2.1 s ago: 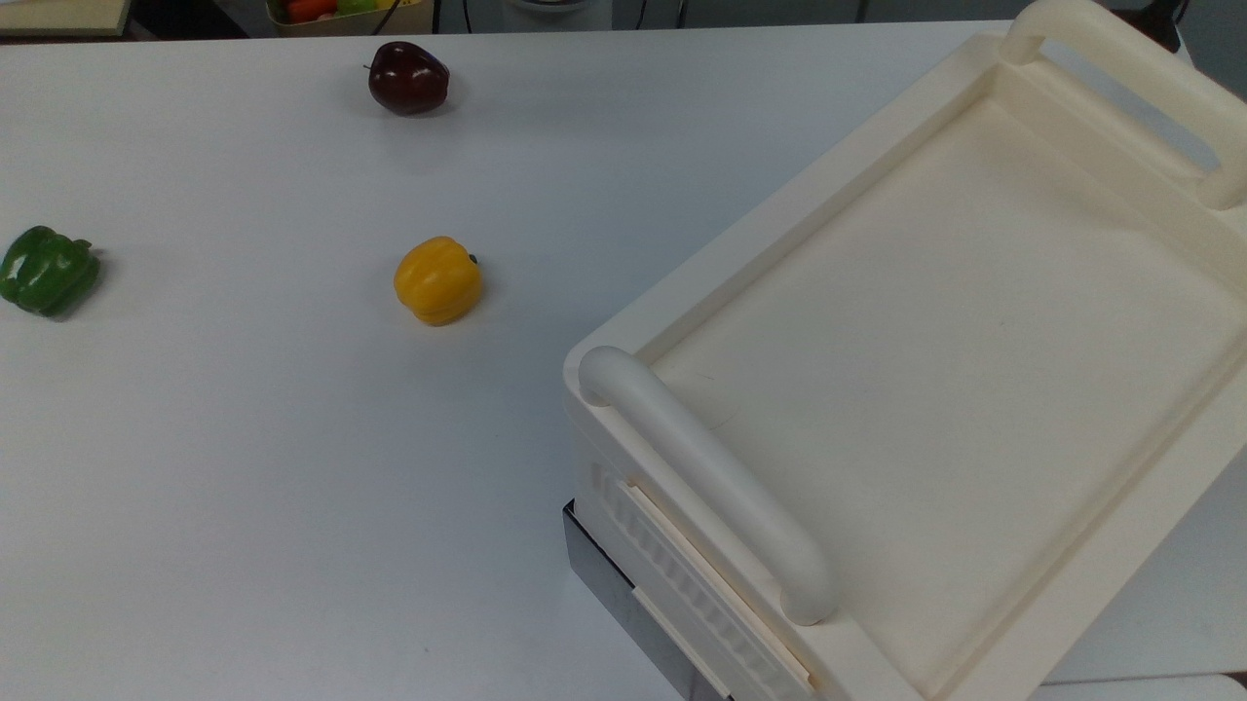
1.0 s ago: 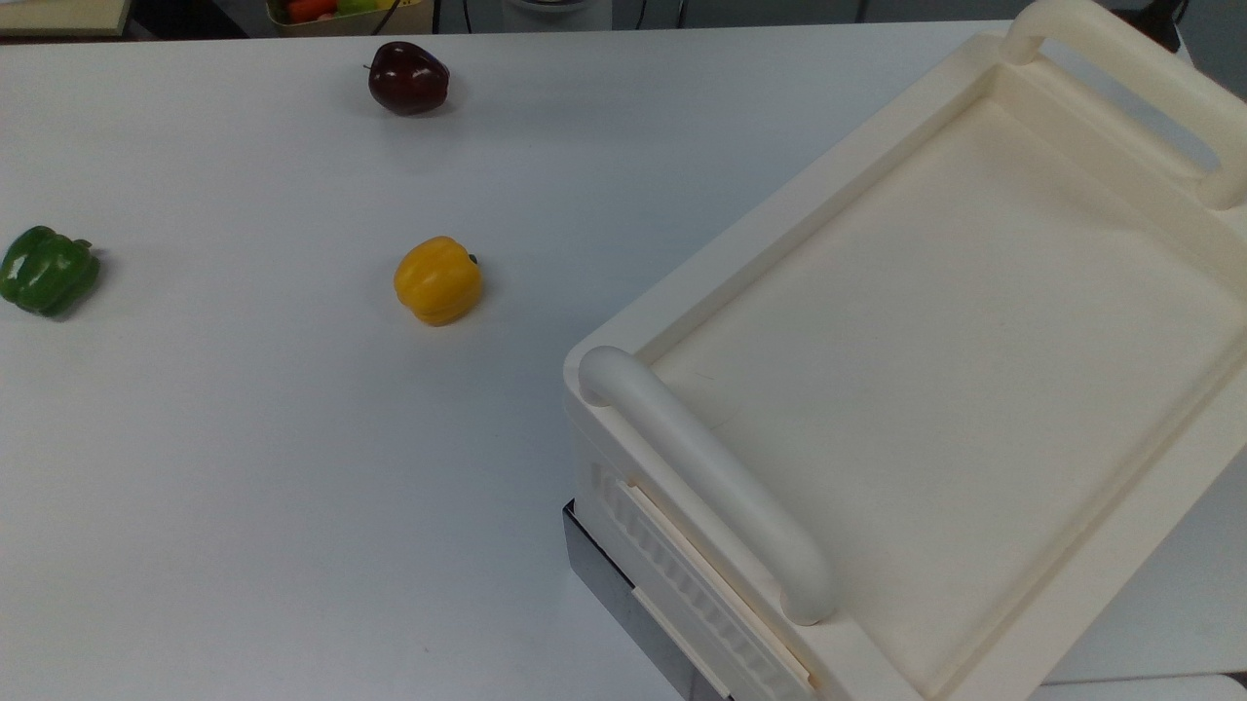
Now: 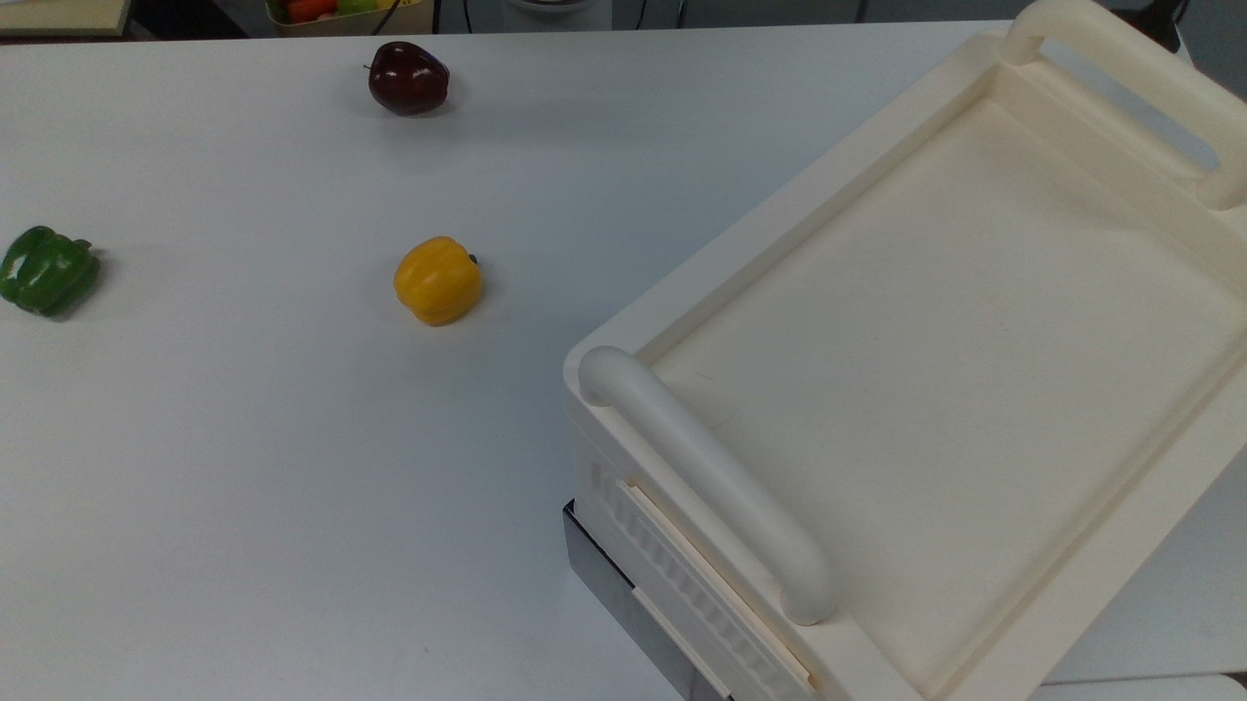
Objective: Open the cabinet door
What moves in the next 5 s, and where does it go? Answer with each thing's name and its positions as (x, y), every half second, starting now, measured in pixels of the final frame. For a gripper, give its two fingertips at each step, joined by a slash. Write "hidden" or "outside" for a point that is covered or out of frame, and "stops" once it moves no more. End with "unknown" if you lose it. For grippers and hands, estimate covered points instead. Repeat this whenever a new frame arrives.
black robot gripper: outside outside outside outside (485, 23)/(612, 0) (598, 32)/(722, 0) (658, 48)/(780, 1) (691, 96)/(804, 44) (738, 148)/(833, 104) (795, 150)/(869, 115) (805, 195)/(872, 158)

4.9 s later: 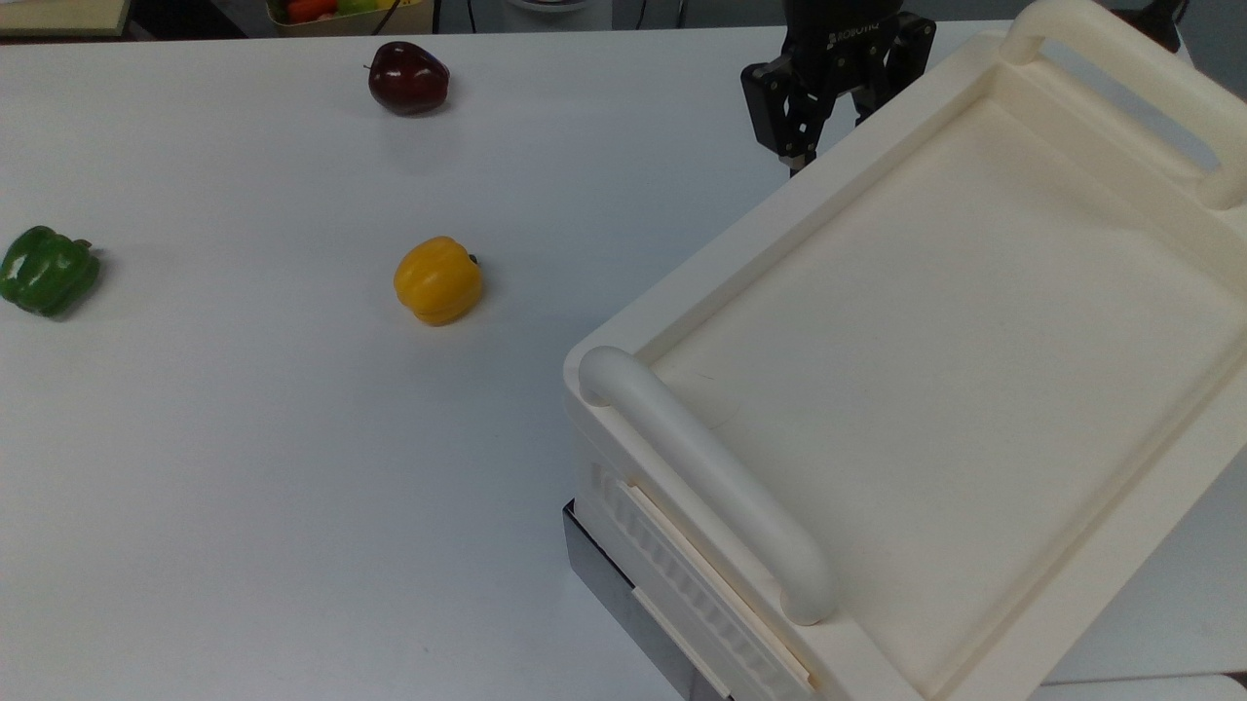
white cabinet door with copper handle: hidden hidden hidden hidden hidden hidden hidden (684, 199) (633, 194) (561, 199) (523, 211)
black robot gripper: (803, 193)/(871, 156) (819, 212)/(881, 173) (829, 208)/(883, 173) (832, 206)/(883, 174) (835, 206)/(884, 175) (832, 203)/(881, 172) (791, 177)/(838, 147) (703, 128)/(746, 101) (618, 88)/(666, 62) outside outside

